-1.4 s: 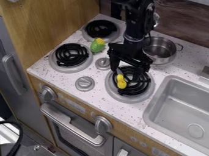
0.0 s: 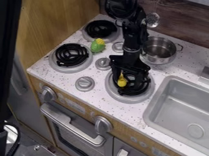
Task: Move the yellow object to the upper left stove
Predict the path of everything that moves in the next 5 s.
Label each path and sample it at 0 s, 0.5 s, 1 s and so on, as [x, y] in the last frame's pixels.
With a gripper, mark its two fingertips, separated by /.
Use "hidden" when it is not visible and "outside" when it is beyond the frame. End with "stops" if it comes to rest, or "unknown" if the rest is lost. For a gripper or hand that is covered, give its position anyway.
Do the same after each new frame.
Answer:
yellow-handled toy knife: [122, 77] [122, 75] [123, 73] [124, 72] [124, 72] [124, 72] [124, 72] [125, 71] [120, 67] [112, 54] [106, 39]
black robot gripper: [116, 81]/[138, 89] [113, 82]/[135, 89] [110, 82]/[132, 89] [115, 80]/[138, 83] [122, 83]/[140, 74] [117, 79]/[134, 70] [116, 80]/[133, 71] [119, 75]/[130, 71] [116, 68]/[124, 68] [108, 55]/[116, 56] [102, 40]/[110, 40]

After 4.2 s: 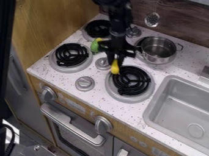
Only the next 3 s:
yellow-handled toy knife: [116, 63] [110, 48] [104, 33] [100, 28] [98, 28] hidden hidden
black robot gripper: [111, 64]/[120, 65] [106, 49]/[114, 50] [100, 33]/[108, 34] [96, 27]/[104, 28] [91, 29]/[103, 33] [86, 38]/[103, 44] [81, 51]/[100, 55]

